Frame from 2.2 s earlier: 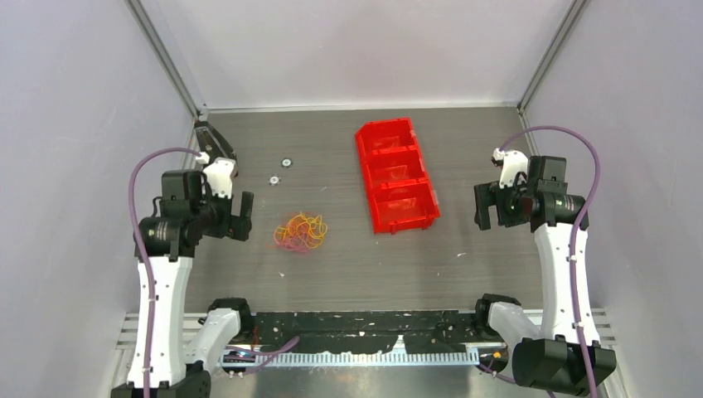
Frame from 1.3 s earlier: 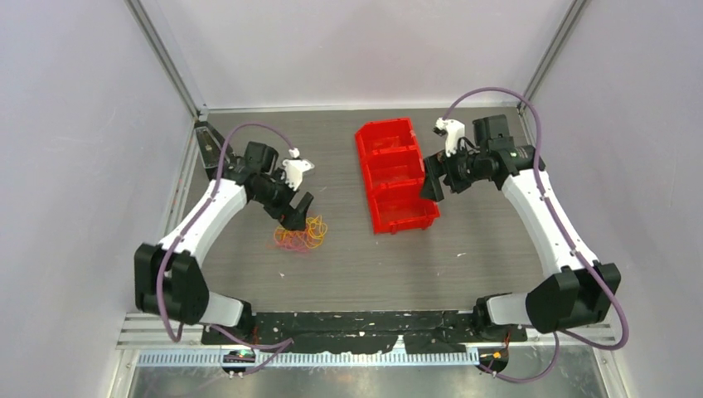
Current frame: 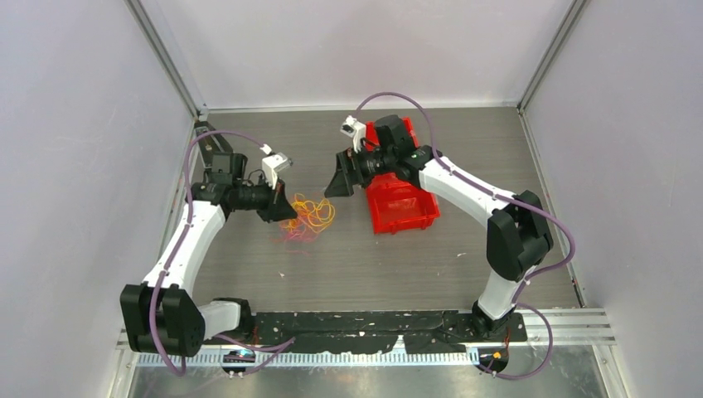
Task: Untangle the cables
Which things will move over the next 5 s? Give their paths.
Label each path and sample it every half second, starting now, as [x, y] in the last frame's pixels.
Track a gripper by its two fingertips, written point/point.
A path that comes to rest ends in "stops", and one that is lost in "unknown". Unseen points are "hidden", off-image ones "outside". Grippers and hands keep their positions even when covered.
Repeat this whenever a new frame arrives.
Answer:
yellow cable: [315, 213] [315, 212] [317, 203] [326, 179] [346, 163] [347, 160] [346, 161] [331, 194] [327, 194] [330, 187] [330, 184]
orange cable: [300, 219] [296, 219] [288, 221] [281, 224] [275, 230] [271, 231] [268, 233] [269, 232] [272, 232] [278, 233] [279, 234]
pink cable: [300, 228] [297, 230] [294, 229] [294, 224] [282, 254] [279, 255] stops
pink cable: [297, 230] [293, 231] [289, 232] [286, 230] [275, 252] stops
robot's left gripper: [296, 213]/[297, 213] [297, 213]/[297, 213] [279, 219]/[280, 219] [267, 230]/[268, 230] [255, 235]/[256, 235] [248, 237]/[248, 238] [245, 238]/[246, 239] [252, 201]/[268, 215] [271, 195]/[285, 214] [300, 213]/[311, 237] [313, 203]/[322, 219]
robot's right gripper: [327, 194]/[340, 184] [323, 206]/[326, 204] [345, 182]/[346, 181] [383, 123]/[384, 122] [407, 94]/[408, 93] [432, 53]/[433, 53] [417, 53]/[418, 53] [352, 143]/[352, 142] [346, 146]/[346, 145] [344, 139]/[345, 138] [343, 139]/[344, 139]

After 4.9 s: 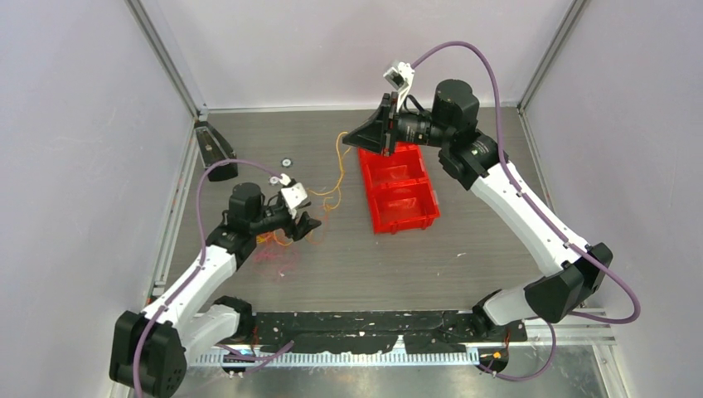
yellow cable: [330, 185] [332, 179] [344, 145] [375, 111] [395, 132] [391, 150] [396, 155] [389, 166] [396, 191] [394, 171] [396, 181]
orange cable: [279, 234] [282, 234] [274, 236] [267, 236] stops
robot's left gripper: [311, 205]/[321, 221] [322, 212]/[323, 214] [289, 230]/[289, 231] [263, 231]/[264, 231] [254, 211]/[265, 228] [249, 189]/[270, 214] stops
robot's right gripper: [343, 139]/[344, 139] [342, 134]/[342, 134] [372, 70]/[373, 69] [396, 48]/[397, 47] [410, 50]/[411, 49] [406, 92]/[407, 92] [419, 97]/[420, 96] [417, 105]/[418, 105] [420, 145]/[420, 144] [421, 102]/[422, 101] [421, 118]/[422, 118]

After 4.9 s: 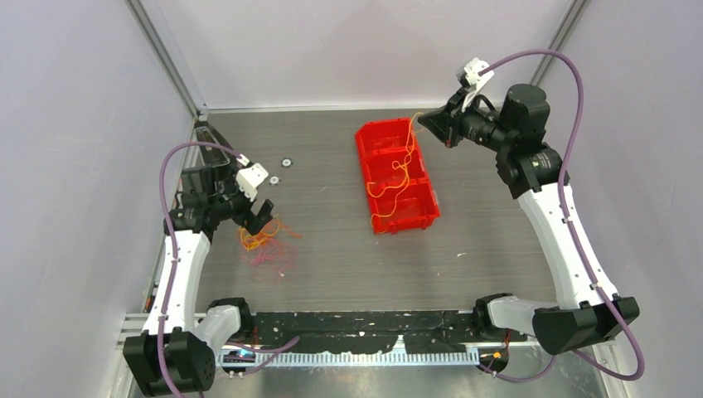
yellow cable: [394, 179] [402, 187] [394, 203] [397, 207] [401, 209] [403, 211] [403, 211] [400, 212] [403, 207] [407, 203] [408, 203]
robot's right gripper: [420, 118]/[421, 117] [435, 134]/[436, 134] [413, 172]/[414, 172] [401, 198]/[401, 197] [401, 193]/[409, 177] [378, 231]/[375, 208] [380, 238]/[371, 219] [377, 231]/[376, 228] [378, 225]/[377, 224] [402, 198]/[402, 198] [401, 208]/[401, 204]

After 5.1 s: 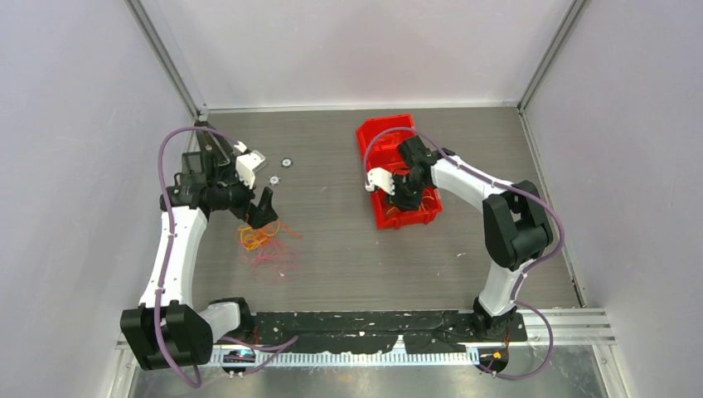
orange cable: [263, 234] [263, 234] [263, 234] [263, 234] [263, 234] [263, 234] [263, 235] [267, 235] [277, 223] [272, 224] [272, 225]
pink cable: [274, 256] [274, 256] [274, 256] [274, 256] [274, 256] [274, 256] [274, 256] [279, 253] [294, 237] [289, 238] [288, 239]
pink cable: [269, 255] [269, 255] [269, 255] [269, 255] [269, 255] [269, 255] [270, 255] [274, 252] [290, 235] stops
robot's left gripper: [256, 197]/[278, 216] [255, 196]/[277, 215] [255, 195]/[277, 214] [254, 195]/[277, 213] [254, 194]/[276, 213] [254, 196]/[276, 215] [245, 221]/[264, 241] [255, 235]/[271, 250] [277, 230]/[278, 230] stops
robot's right gripper: [402, 211]/[401, 201] [396, 194]/[400, 183] [402, 189]/[410, 181] [399, 190]/[403, 187] [404, 202]/[405, 201] [404, 208]/[407, 196] [391, 191]/[405, 167] [352, 212]/[365, 194] [344, 211]/[355, 201] [308, 250]/[315, 241] [292, 252]/[301, 248]

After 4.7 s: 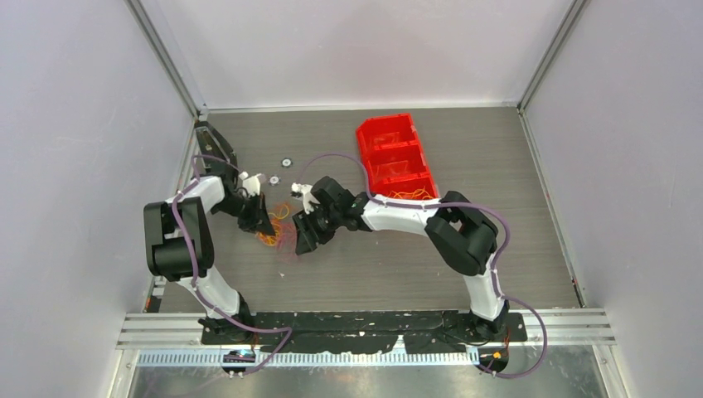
orange cable: [272, 225] [272, 225] [271, 225] [267, 225] [265, 225] [256, 225] [238, 229] [228, 232] [225, 235] [222, 237] [217, 237]
pink cable: [289, 240] [287, 239] [287, 239] [293, 234] [303, 231] [314, 229] [338, 200] [376, 174] [404, 148] [425, 136] [461, 122]
pink cable: [286, 236] [284, 236] [283, 235] [283, 233] [282, 231] [279, 228] [262, 228] [252, 229] [248, 227] [243, 228] [237, 233]
robot's left gripper: [274, 234]/[275, 233] [274, 234]/[275, 234] [273, 234]/[273, 233] [270, 234]/[270, 233] [265, 232]/[266, 232] [256, 233]/[257, 232] [232, 240]/[233, 239] [222, 243]/[223, 243] [218, 246]/[219, 246] [213, 249]/[214, 248] [204, 250]/[205, 250]
robot's right gripper: [298, 252]/[308, 245] [288, 257]/[295, 254] [289, 254]/[290, 254] [304, 232]/[305, 232] [342, 235]/[342, 235] [377, 235]/[377, 235] [442, 168]/[443, 167] [527, 104]/[528, 104] [571, 58]/[572, 58] [625, 36]/[626, 36] [659, 24]/[661, 24]

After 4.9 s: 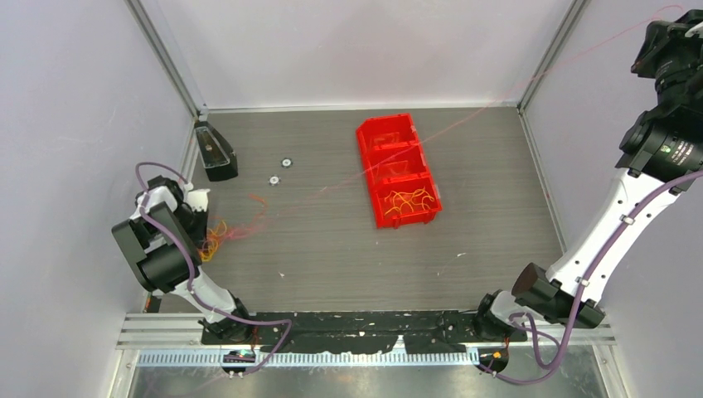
orange cable: [218, 237] [216, 236] [235, 221] [259, 226] [269, 229] stops
pink cable: [445, 129] [592, 69] [575, 44] [487, 52] [423, 87] [405, 108] [398, 127] [383, 153] [377, 161] [386, 173] [384, 170]
pink cable: [238, 231] [230, 248] [254, 242] [279, 244] [289, 245] stops
robot's left gripper: [205, 250]/[206, 250] [199, 250]/[200, 250] [230, 228]/[231, 228] [250, 178]/[274, 195] [358, 140]/[369, 179] [409, 154]/[415, 184] [401, 188]/[401, 189] [373, 101]/[374, 102] [379, 125]/[379, 126] [389, 136]/[389, 137] [393, 134]/[393, 135]
robot's right gripper: [656, 24]/[658, 24] [668, 21]/[669, 21] [624, 16]/[625, 16] [516, 15]/[517, 15] [458, 23]/[458, 22] [443, 21]/[443, 21] [468, 34]/[469, 34] [423, 189]/[423, 189] [432, 159]/[453, 127] [382, 169]/[395, 133] [366, 132]/[369, 125]

